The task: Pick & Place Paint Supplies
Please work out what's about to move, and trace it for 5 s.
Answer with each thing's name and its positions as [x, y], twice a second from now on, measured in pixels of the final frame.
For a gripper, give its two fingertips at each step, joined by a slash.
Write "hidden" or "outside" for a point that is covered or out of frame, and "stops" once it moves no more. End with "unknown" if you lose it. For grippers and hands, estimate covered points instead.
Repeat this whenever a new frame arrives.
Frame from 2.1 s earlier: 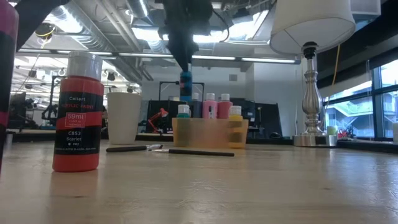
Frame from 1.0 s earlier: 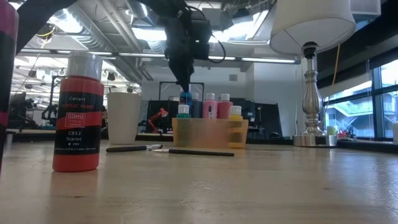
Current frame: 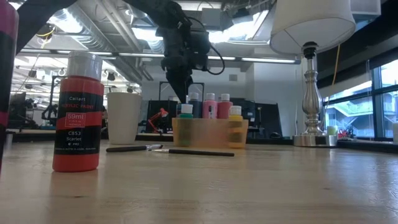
blue paint bottle: [183, 116] [183, 117] [185, 117] [185, 121] [185, 122] [183, 125] stops
green paint bottle: [185, 126] [186, 126] [187, 126] [188, 126] [189, 126] [192, 126] stops
robot's left gripper: [186, 103]/[184, 101] [186, 103]/[184, 101] [190, 102]/[189, 101] [189, 115]/[188, 114] [188, 116]/[188, 115] [186, 118]/[184, 116] [185, 119]/[184, 116] [184, 118]/[182, 116] [191, 111]/[189, 107] [185, 106]/[183, 104] [184, 71]/[182, 68]

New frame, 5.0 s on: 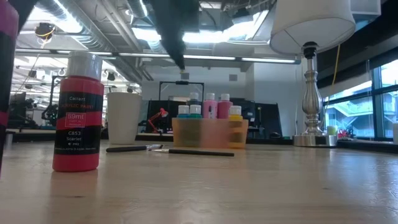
robot's left gripper: [184, 71]/[182, 68] [164, 7]/outside outside outside outside outside outside outside outside outside outside

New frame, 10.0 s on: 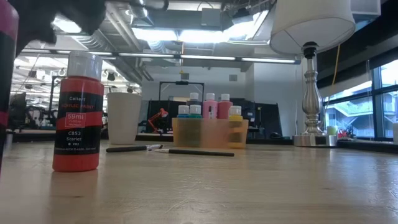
black paintbrush: hidden [88, 35] [104, 42] [121, 46] [132, 46] [135, 53] [134, 65] [130, 80] [133, 97] [130, 105] hidden
robot's left gripper: outside [85, 17]/[85, 17] [140, 20]/[140, 20] [148, 8]/[148, 8] [146, 7]/[146, 7] [143, 15]/[143, 15] [137, 33]/[137, 33] [137, 48]/[137, 48] [140, 65]/[140, 65] [138, 73]/[138, 73] [133, 76]/[137, 75]

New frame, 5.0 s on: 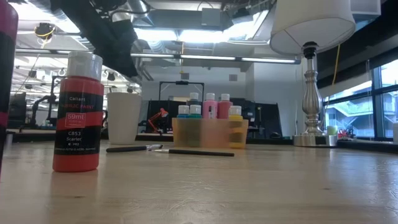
robot's left gripper: [133, 76]/[137, 75] [135, 40]/[140, 37] [139, 2]/outside outside outside outside outside outside outside outside outside

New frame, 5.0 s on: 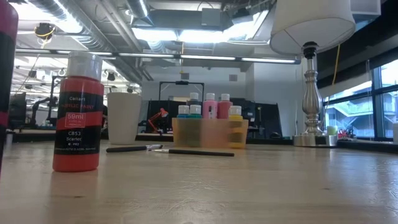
robot's left gripper: outside [104, 3]/outside [105, 40]/[46, 22] [108, 52]/[48, 37] [111, 52]/[52, 37] [112, 53]/[53, 38] [106, 74]/[48, 61] [110, 73]/[51, 61] [112, 75]/[65, 66] [104, 82]/[59, 74] [98, 81]/[68, 75]

